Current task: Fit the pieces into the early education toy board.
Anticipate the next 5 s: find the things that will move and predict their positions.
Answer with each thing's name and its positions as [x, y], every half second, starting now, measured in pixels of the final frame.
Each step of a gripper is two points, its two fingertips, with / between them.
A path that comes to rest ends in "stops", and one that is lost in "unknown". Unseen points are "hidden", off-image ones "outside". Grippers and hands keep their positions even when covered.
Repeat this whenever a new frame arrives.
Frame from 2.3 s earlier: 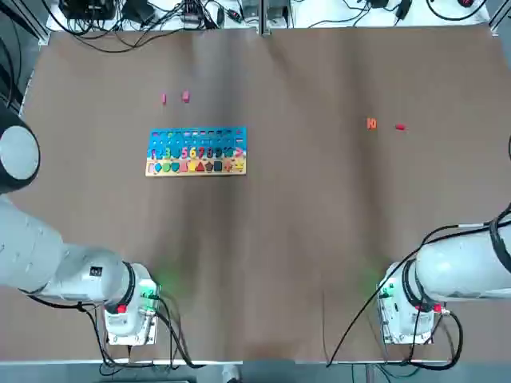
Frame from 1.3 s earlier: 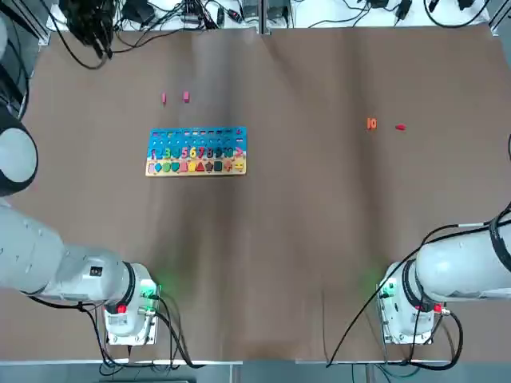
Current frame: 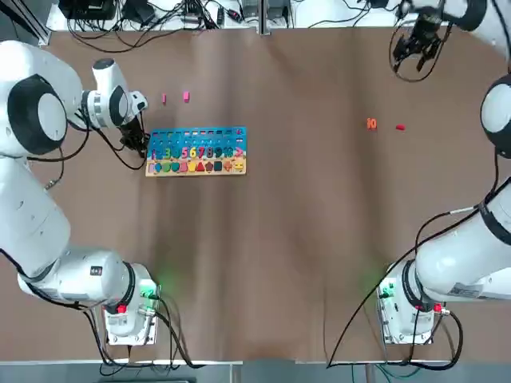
blue and wooden number puzzle board: [196, 152] [201, 151] [219, 150] [245, 148] [264, 146] [282, 144] [294, 143] stops
left gripper: [143, 157]/[147, 155] [150, 156]/[154, 154] [168, 156]/[172, 154] [194, 155]/[198, 153] [213, 153]/[217, 151] [231, 151]/[236, 149] [242, 150]/[247, 149] [235, 136]/[242, 134] [209, 108]/[217, 106] [183, 92]/[194, 90] [179, 93]/[191, 91]
right gripper: [395, 69]/[418, 70] [383, 92]/[405, 92] [373, 104]/[393, 105] [368, 113]/[381, 113] [367, 118]/[379, 118] [366, 122]/[378, 122] stops

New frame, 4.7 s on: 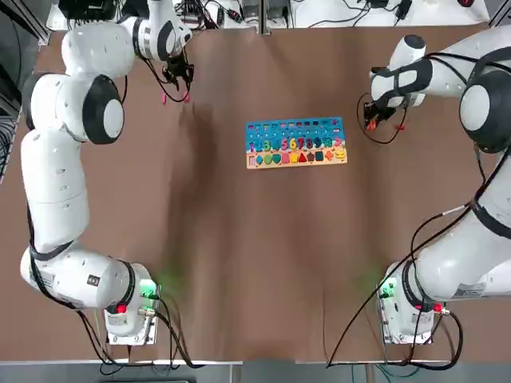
orange number 10 piece: [371, 124] [369, 123] [351, 125] [334, 127] [327, 136] [327, 137] [328, 138] [329, 139] stops
pink rectangle piece: [186, 97] [186, 97] [186, 97] [186, 97] [186, 97] [186, 97] [186, 97] [186, 95] [187, 92] [193, 93] [214, 105]
left gripper: [177, 90]/[189, 89] [180, 94]/[192, 93] [181, 96]/[192, 95] [181, 98]/[192, 97] [181, 99]/[191, 97] [182, 99]/[190, 97] [182, 99]/[190, 97] [183, 97]/[190, 96] [183, 95]/[191, 93] [190, 95]/[197, 93] [210, 108]/[218, 106]
right gripper: [366, 125]/[376, 124] [364, 124]/[374, 123] [347, 126]/[357, 124] [329, 128]/[339, 126] [322, 136]/[331, 135] [323, 138]/[332, 136] [323, 139]/[333, 137] [324, 140]/[333, 139] stops

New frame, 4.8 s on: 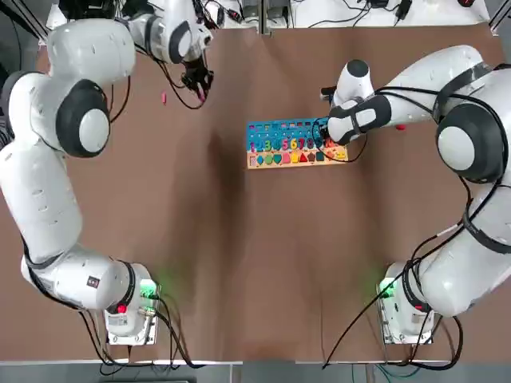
pink rectangle piece: [202, 95] [231, 121] [245, 140] [252, 150] [253, 156] [253, 158] stops
left gripper: [199, 97]/[206, 96] [228, 123]/[236, 121] [242, 142]/[249, 141] [248, 152]/[255, 152] [249, 157]/[257, 156] [250, 160]/[257, 159] stops
right gripper: [324, 143]/[335, 142] [325, 143]/[335, 142] [326, 144]/[336, 144] [327, 145]/[337, 144] [327, 145]/[338, 144] [327, 143]/[338, 142] [329, 139]/[341, 138] [350, 129]/[367, 130] [375, 120]/[394, 123] [391, 116]/[409, 120] [393, 119]/[409, 122]

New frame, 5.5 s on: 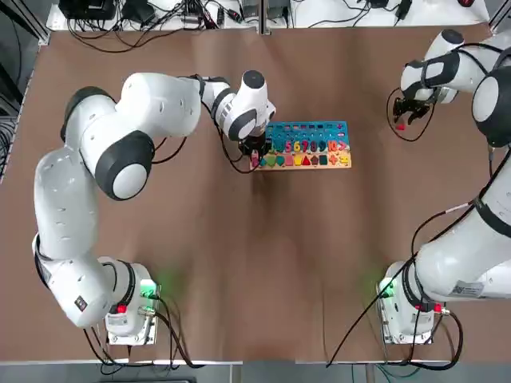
red minus sign piece: [400, 127] [400, 127] [400, 127] [400, 127] [400, 127] [400, 127] [400, 127] [397, 125] [386, 122] [370, 123] [354, 124]
left gripper: [249, 160]/[261, 159] [227, 139]/[239, 138] [205, 118]/[216, 117] [185, 101]/[196, 99] [173, 100]/[184, 98] [162, 98]/[172, 96] [157, 99]/[168, 96] [158, 100]/[168, 98] stops
right gripper: [395, 122]/[409, 124] [395, 124]/[408, 125] [396, 125]/[407, 127] [396, 127]/[406, 128] [396, 127]/[406, 128] [396, 127]/[406, 128] [396, 127]/[406, 127] [393, 125]/[402, 125] [382, 122]/[391, 122] [366, 123]/[375, 123] [349, 124]/[359, 125]

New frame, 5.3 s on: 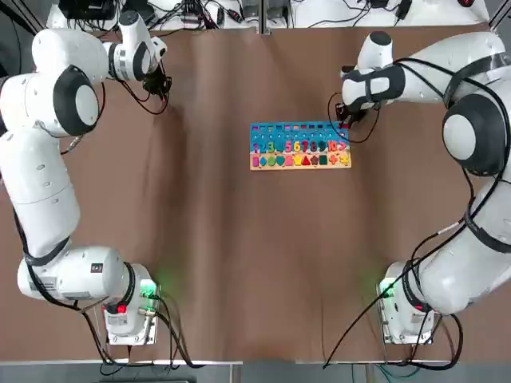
pink number 1 piece: [164, 99] [177, 96] [193, 96] [214, 106] [227, 116] [238, 127] [248, 136] [253, 140] [254, 142] [255, 145] [255, 146]
left gripper: [162, 100]/[167, 98] [175, 98]/[180, 96] [190, 98]/[195, 96] [211, 107]/[216, 106] [225, 118]/[230, 117] [236, 129]/[241, 128] [246, 139]/[252, 138] [251, 142]/[256, 141] [252, 143]/[258, 143] stops

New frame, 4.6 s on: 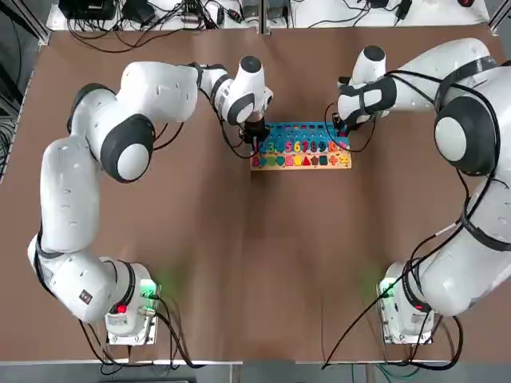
left gripper: [253, 147]/[259, 146] [253, 147]/[259, 146] [253, 147]/[259, 147] [253, 148]/[259, 147] [251, 145]/[260, 144] [249, 142]/[262, 141] [230, 105]/[246, 104] [189, 52]/[211, 50] outside outside outside
right gripper: [337, 133]/[347, 133] [336, 134]/[347, 134] [336, 134]/[347, 134] [335, 134]/[347, 135] [340, 111]/[357, 114] [344, 88]/[366, 93] [385, 52]/[411, 58] [418, 29]/[446, 33] outside outside outside

